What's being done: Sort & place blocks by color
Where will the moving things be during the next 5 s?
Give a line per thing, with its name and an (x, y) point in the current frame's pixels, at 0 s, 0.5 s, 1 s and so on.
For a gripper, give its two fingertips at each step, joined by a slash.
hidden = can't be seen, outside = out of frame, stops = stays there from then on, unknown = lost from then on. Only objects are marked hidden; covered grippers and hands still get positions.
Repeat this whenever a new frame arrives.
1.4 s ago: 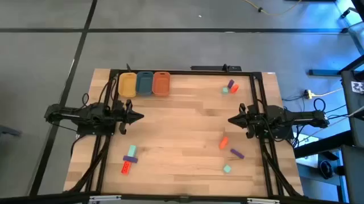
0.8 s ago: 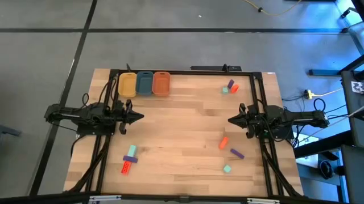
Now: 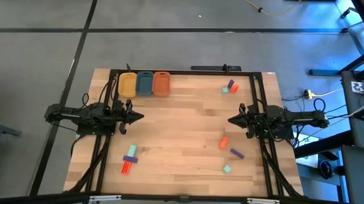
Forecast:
robot's right gripper: (228, 121)/(228, 120) (228, 121)/(228, 120) (228, 121)/(228, 120) (228, 121)/(228, 120) (228, 121)/(228, 120) (229, 117)/(229, 116) (243, 90)/(243, 89) (237, 78)/(246, 76) (234, 87)/(244, 83) (232, 90)/(241, 85) (231, 90)/(240, 85)

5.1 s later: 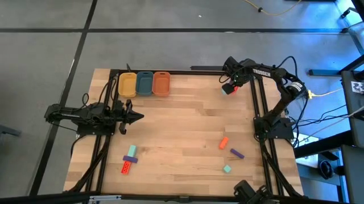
orange toy brick: (234, 89) (235, 91) (235, 93) (226, 100) (204, 108) (190, 112) (190, 109) stops
robot's left gripper: (144, 117)/(144, 117) (144, 117)/(144, 117) (144, 117)/(144, 117) (144, 117)/(144, 117) (140, 112)/(140, 112) (135, 102)/(135, 102) (141, 94)/(141, 96) (168, 100)/(169, 109) (184, 105)/(185, 114) (185, 105)/(185, 115) (187, 106)/(187, 115)
robot's right gripper: (231, 91)/(240, 85) (234, 90)/(238, 87) (241, 91)/(245, 88) (223, 103)/(226, 101) (191, 113)/(192, 108) (191, 115)/(192, 110) (191, 111)/(192, 106) stops

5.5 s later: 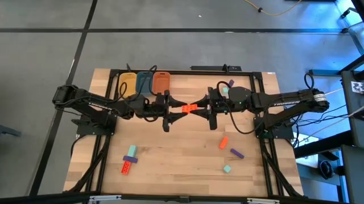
orange toy brick: (189, 108) (189, 108) (190, 108) (183, 109) (159, 103) (144, 83) (137, 69) hidden hidden hidden hidden
robot's left gripper: (187, 105)/(188, 113) (187, 107)/(188, 112) (187, 107)/(188, 112) (182, 109)/(181, 114) (155, 100)/(155, 106) (146, 88)/(147, 92) (123, 65)/(128, 67) (121, 79)/(125, 79) (124, 83)/(128, 83) stops
robot's right gripper: (191, 111)/(191, 106) (191, 112)/(191, 105) (191, 117)/(191, 104) (210, 108)/(210, 95) (218, 103)/(219, 90) stops

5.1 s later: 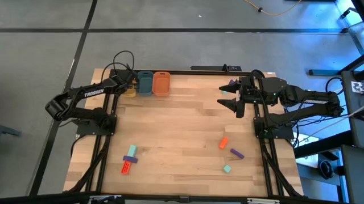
robot's left gripper: (122, 81)/(127, 81) (122, 81)/(128, 81) (120, 74)/(126, 74) (139, 74)/(142, 76) (146, 86)/(145, 91) (151, 96)/(151, 99) stops
robot's right gripper: (217, 101)/(219, 89) (217, 101)/(219, 89) (217, 101)/(219, 89) (217, 100)/(220, 88) (217, 100)/(220, 88) (217, 99)/(219, 87) (218, 99)/(219, 91) (219, 102)/(219, 102) (218, 102)/(218, 102) (216, 106)/(216, 100) (228, 121)/(238, 117)

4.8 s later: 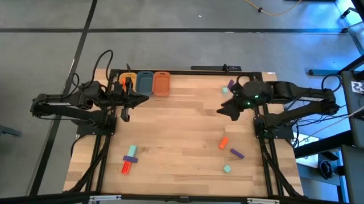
orange toy brick: (224, 142) (224, 142) (224, 142) (223, 143) (222, 143) (221, 137) (220, 129) (209, 117) (192, 103) (189, 100) (189, 101)
robot's left gripper: (149, 98)/(149, 98) (149, 97)/(149, 97) (149, 97)/(149, 97) (149, 97)/(149, 97) (149, 97)/(149, 97) (149, 96)/(149, 96) (149, 96)/(149, 96) (149, 96)/(149, 96) (149, 98)/(149, 98) (158, 98)/(158, 102) (181, 98)/(181, 104)
robot's right gripper: (218, 113)/(223, 107) (225, 137)/(236, 136) (220, 138)/(231, 140) (219, 139)/(230, 141) (220, 140)/(229, 142) (224, 140)/(227, 140) (220, 126)/(223, 126) (190, 112)/(191, 110) (188, 97)/(188, 94) stops

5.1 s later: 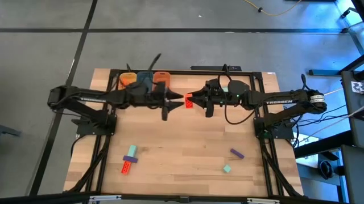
orange toy brick: (189, 101) (191, 101) (191, 99) (191, 98) (191, 98) (191, 97) (176, 93) (163, 91) (155, 91) (147, 92) (146, 92)
robot's left gripper: (185, 97)/(185, 103) (189, 100)/(189, 106) (196, 98)/(197, 104) (196, 100)/(196, 103) (196, 99)/(196, 102) (196, 99)/(196, 102) (184, 95)/(184, 98) (157, 93)/(157, 96) (152, 92)/(152, 95) stops
robot's right gripper: (188, 98)/(188, 95) (188, 97)/(188, 94) (188, 96)/(188, 93) (188, 96)/(188, 93) (188, 96)/(188, 93) (189, 101)/(188, 92) (201, 98)/(203, 87) (215, 101)/(216, 93) (217, 99)/(216, 90) stops

